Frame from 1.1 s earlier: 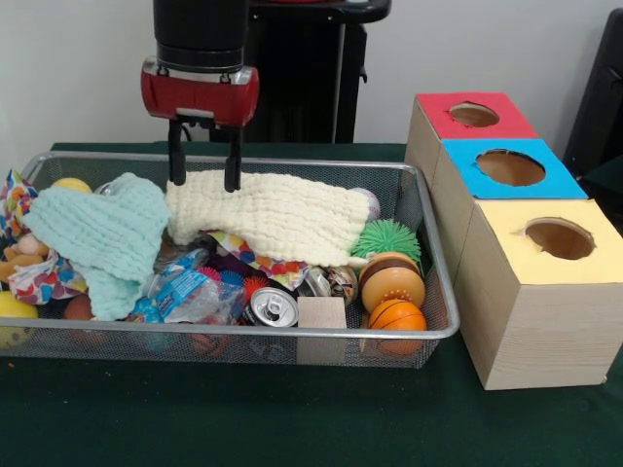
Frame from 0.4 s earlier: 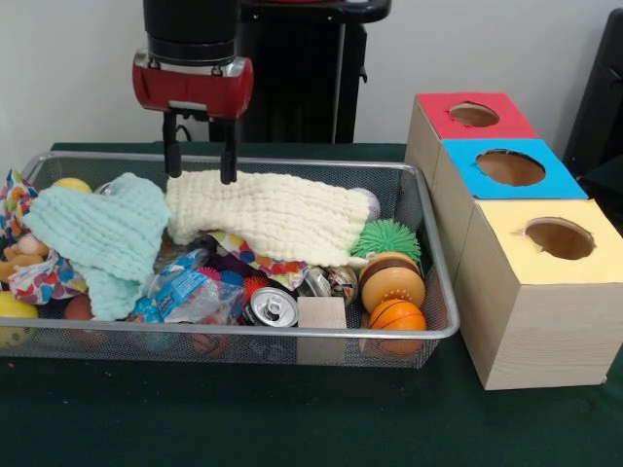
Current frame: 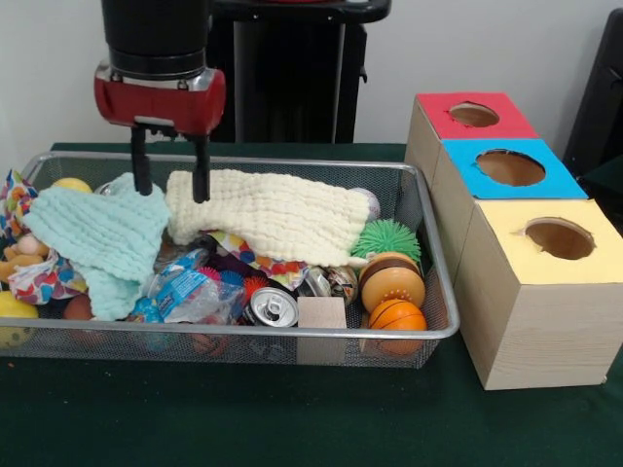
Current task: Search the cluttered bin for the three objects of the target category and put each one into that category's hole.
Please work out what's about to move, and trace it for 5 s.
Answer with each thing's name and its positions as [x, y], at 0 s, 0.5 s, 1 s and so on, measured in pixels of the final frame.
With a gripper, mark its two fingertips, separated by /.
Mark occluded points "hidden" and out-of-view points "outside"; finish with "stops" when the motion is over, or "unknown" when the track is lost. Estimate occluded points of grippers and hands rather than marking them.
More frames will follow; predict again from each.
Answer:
black soda can: [271, 317] [271, 317] [271, 317] [271, 317] [271, 317] [271, 317] [271, 317] [271, 317] [271, 317] [264, 316] [246, 313]
crushed plastic bottle: [193, 294] [193, 294] [193, 294] [193, 294] [193, 294] [193, 294] [193, 294] [193, 294] [193, 294] [188, 293] [174, 288]
gripper: [195, 192]/[153, 187] [149, 223]/[104, 216] [134, 269]/[87, 260] [164, 325]/[119, 316] [201, 377]/[160, 369] [209, 380]/[169, 372] [188, 358]/[143, 348] [230, 325]/[184, 316] [290, 305]/[249, 297] [295, 313]/[256, 304] [262, 324]/[226, 313]

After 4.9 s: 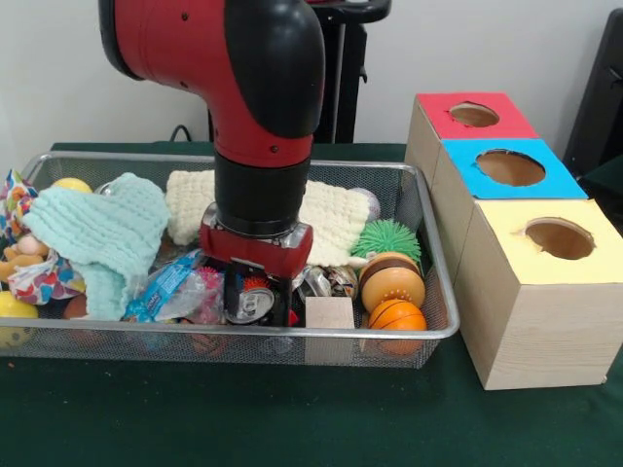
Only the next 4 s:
orange striped tiger plush: [213, 336] [200, 329] [199, 329] [203, 336] [206, 338] [208, 340] [209, 342] [218, 311] [218, 262]
black soda can: [253, 315] [231, 307] [224, 303] [269, 319] [271, 318] [273, 318] [276, 317] stops
crushed plastic bottle: [180, 291] [157, 280] [129, 274] [129, 280] [126, 268] [128, 261] [138, 254] [154, 253] [157, 251]
pink spiky ball: [205, 285] [194, 285] [197, 289] [200, 301] [205, 302] [207, 303] hidden [200, 290] [200, 295]
blue spiky ball: [230, 289] [225, 285] [225, 288] [230, 301] [233, 302] [234, 303] hidden [229, 294] [227, 298]
gripper: [273, 324]/[236, 314] [240, 314]/[205, 303] [206, 319]/[173, 307] [206, 343]/[173, 330] [213, 345]/[180, 332] [204, 351]/[192, 346] [198, 351]/[198, 351] [198, 334]/[198, 334] [203, 270]/[203, 270]

